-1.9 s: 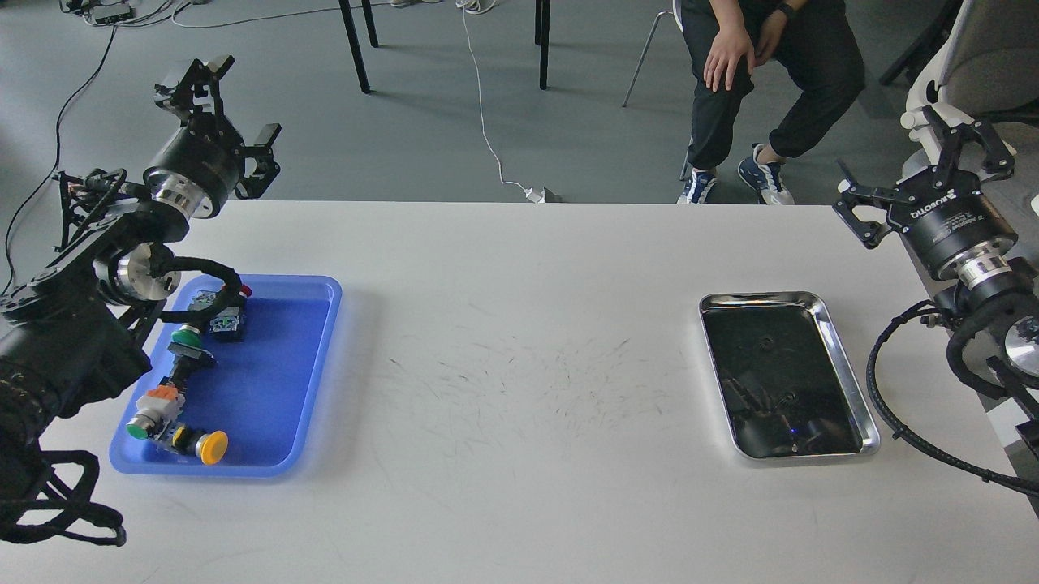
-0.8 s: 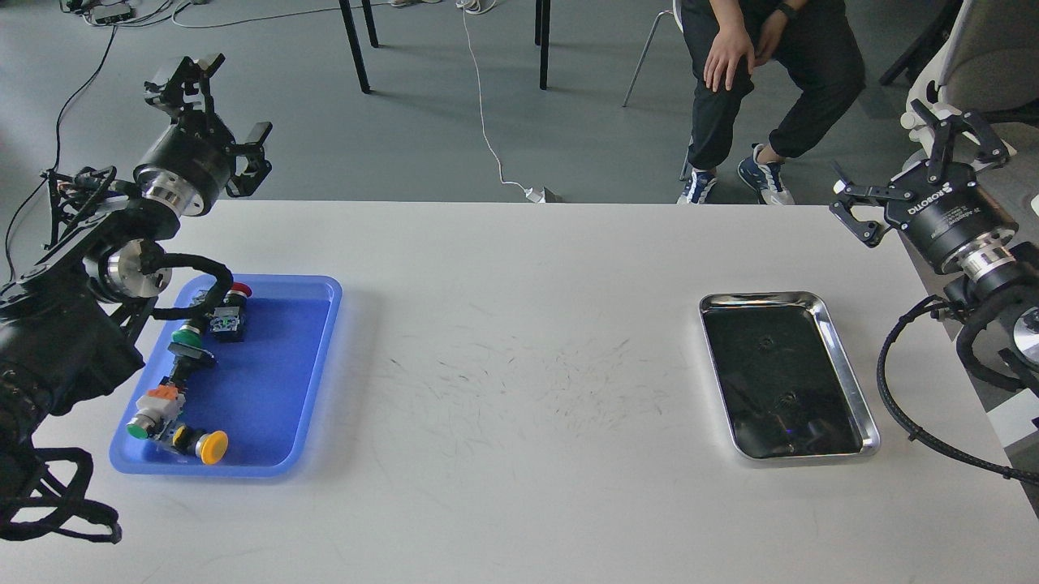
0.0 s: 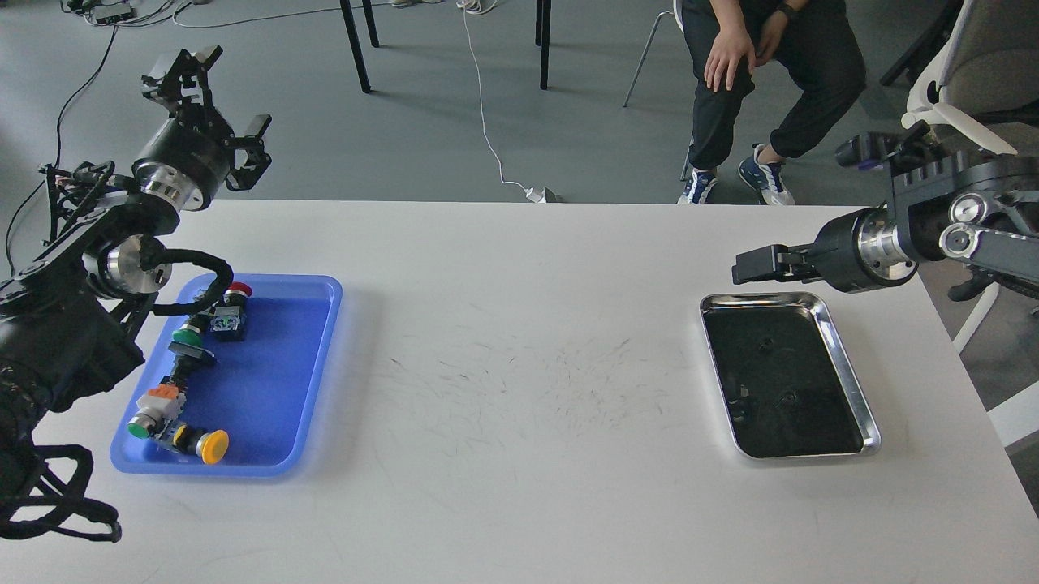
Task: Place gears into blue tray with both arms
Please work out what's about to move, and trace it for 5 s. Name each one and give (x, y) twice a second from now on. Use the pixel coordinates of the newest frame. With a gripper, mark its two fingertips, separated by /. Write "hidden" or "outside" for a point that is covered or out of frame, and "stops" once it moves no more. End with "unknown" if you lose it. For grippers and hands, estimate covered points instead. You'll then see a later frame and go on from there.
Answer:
small black gear: (766, 342) (766, 342) (766, 342) (759, 344) (753, 333) (700, 298) (518, 310) (441, 343) (448, 379) (451, 392) (454, 405)
robot's left gripper: (211, 55)/(261, 116) (214, 54)/(263, 115) (201, 47)/(253, 108) (198, 46)/(250, 107) (198, 48)/(250, 109) (194, 48)/(246, 109) (192, 45)/(245, 107) (192, 43)/(245, 104) (196, 26)/(251, 89) stops
robot's right gripper: (735, 269)/(798, 273) (740, 322)/(800, 310) (749, 341)/(803, 331) (746, 348)/(783, 340) (776, 348)/(778, 347) (722, 284)/(723, 284) (483, 324)/(484, 323) (455, 336)/(456, 336) (453, 394)/(457, 395) (456, 399)/(485, 404) (418, 299)/(471, 316)

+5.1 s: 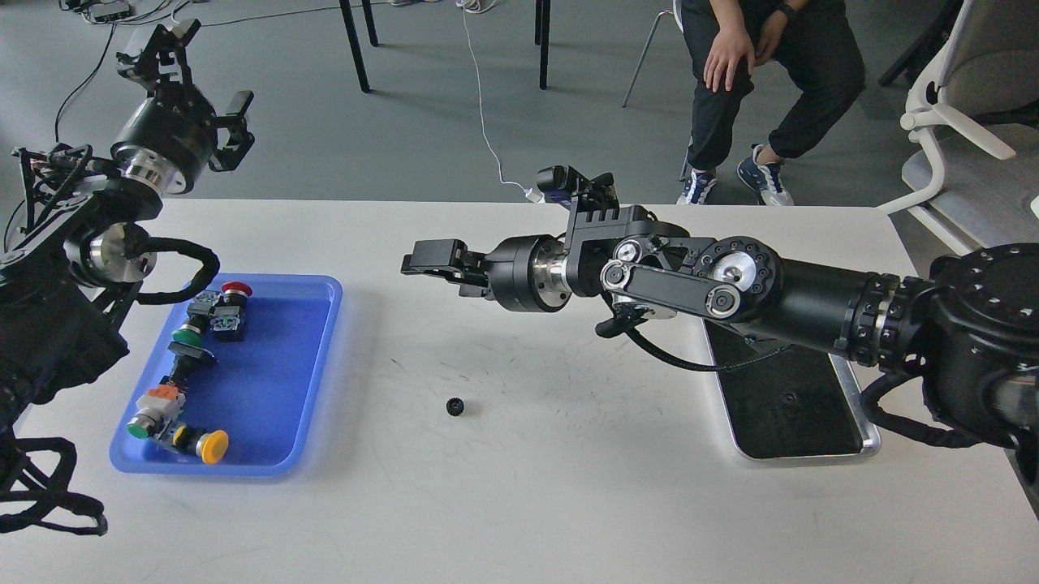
small black gear: (455, 407) (455, 407) (455, 407) (455, 407) (455, 407) (455, 407) (451, 399) (305, 318) (245, 354) (262, 364) (257, 372)
robot's left gripper: (190, 28)/(243, 92) (295, 33)/(306, 98) (432, 321)/(392, 289) (474, 434)/(446, 377) (473, 419)/(448, 379) (467, 419)/(455, 400) (455, 401)/(451, 394) (295, 312)/(290, 305) (242, 359)/(234, 353) (267, 365)/(255, 356) (268, 374)/(249, 361)
robot's right gripper: (405, 263)/(458, 286) (769, 26)/(750, 100) (959, 119)/(894, 177) (905, 167)/(846, 220) (900, 167)/(841, 220) (894, 163)/(835, 217) (892, 161)/(833, 215) stops

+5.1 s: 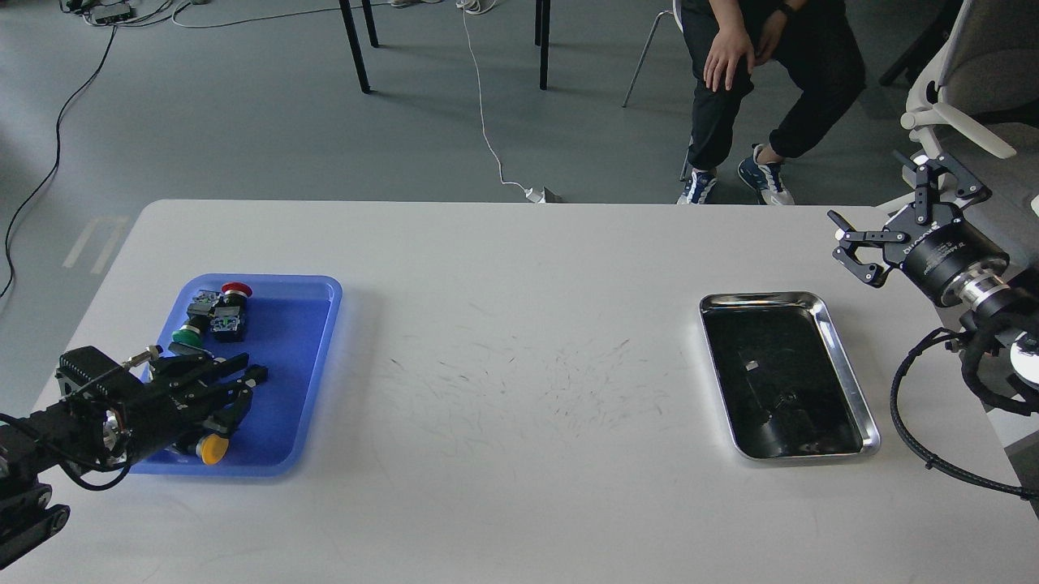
small black gear: (789, 397) (789, 397) (789, 397) (789, 397) (789, 397) (789, 397) (789, 397) (786, 397) (771, 383) (657, 317) (470, 330)
robot's left gripper: (268, 375)/(246, 360) (273, 311)/(229, 286) (202, 50)/(193, 98) (220, 64)/(259, 125) (225, 69)/(266, 129) (225, 70)/(266, 130) (238, 69)/(278, 129) (237, 67)/(278, 127) (236, 66)/(276, 126) (236, 64)/(277, 125) (234, 47)/(276, 109)
robot's right gripper: (894, 153)/(834, 209) (895, 150)/(835, 206) (868, 113)/(805, 174) (839, 119)/(812, 194) (833, 367)/(891, 383) (802, 385)/(858, 394) (772, 385)/(821, 386) (770, 394)/(793, 394) (783, 388)/(784, 387) (665, 311)/(666, 312) (440, 344)/(441, 345)

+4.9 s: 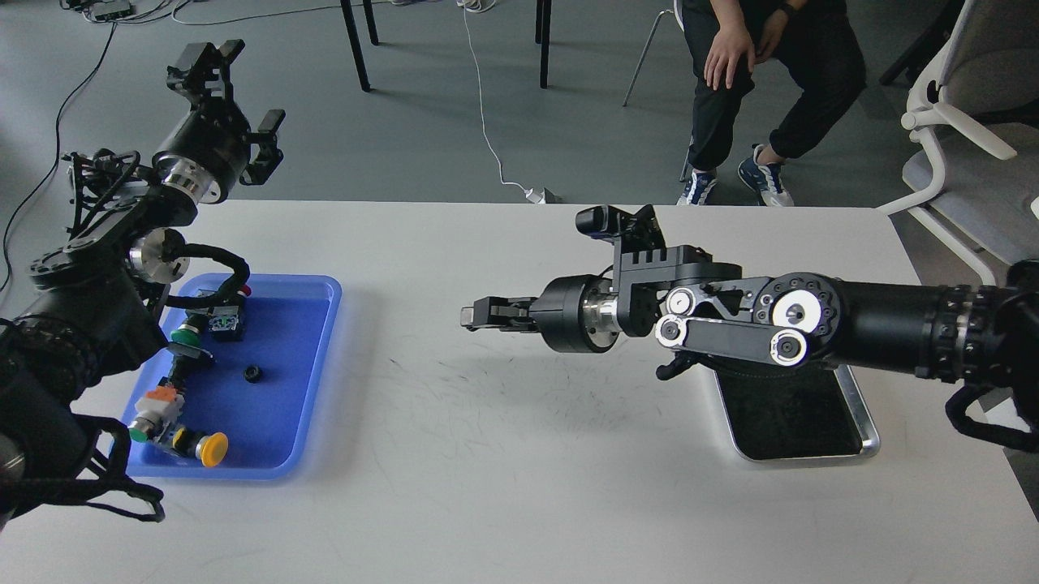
small black gear: (471, 323) (468, 367) (468, 376) (453, 397) (459, 411) (455, 414) (455, 414) (455, 414) (455, 414) hidden (455, 414)
robot's left gripper: (234, 50)/(275, 112) (233, 42)/(275, 104) (232, 43)/(275, 105) (227, 41)/(270, 104) (226, 41)/(269, 104) (224, 41)/(267, 104) (229, 42)/(263, 107) outside/(347, 51) (521, 247)/(479, 225) (521, 417)/(496, 357) (483, 431)/(462, 391)
robot's right gripper: (475, 321)/(476, 321) (457, 372)/(458, 372) (466, 367)/(475, 369) (444, 387)/(459, 394) (454, 398)/(476, 407) (414, 320)/(460, 346) (723, 19)/(706, 93) (936, 69)/(871, 132) (971, 107)/(905, 167) (974, 163)/(909, 216) (967, 159)/(901, 212)

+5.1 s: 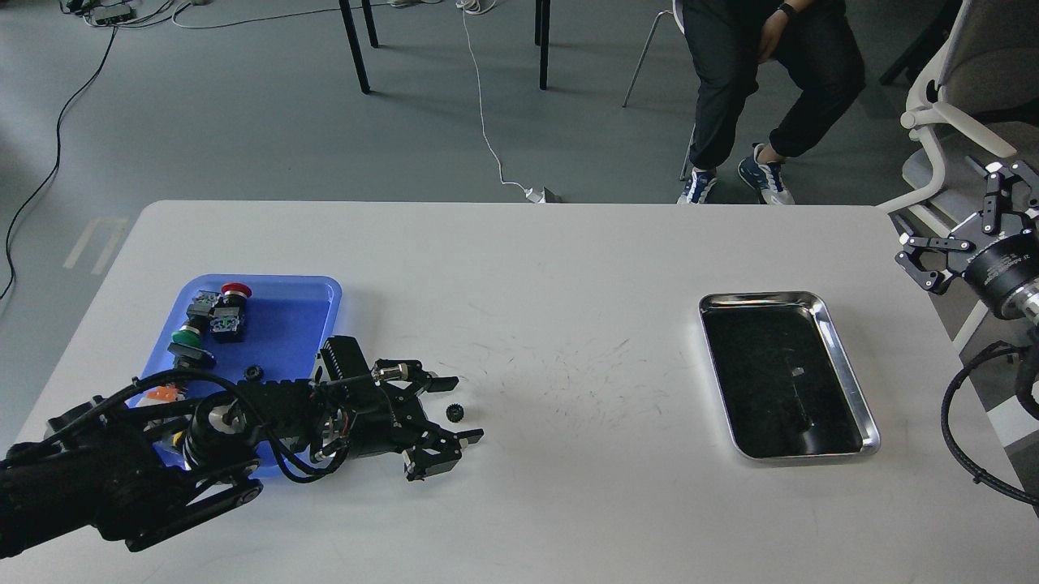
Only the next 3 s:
small black gear: (455, 414) (439, 390) (351, 344) (242, 364) (260, 397) stops
robot's left gripper: (479, 428)/(462, 395) (454, 420)/(451, 414) (337, 297)/(334, 292) (250, 376)/(245, 372) (265, 396)/(253, 385) (268, 388)/(227, 357) (245, 70)/(215, 105)
robot's right gripper: (967, 158)/(901, 212) (964, 157)/(899, 210) (961, 147)/(895, 202) (956, 142)/(891, 197) (955, 142)/(890, 197) (960, 136)/(893, 192) (936, 64)/(862, 129)

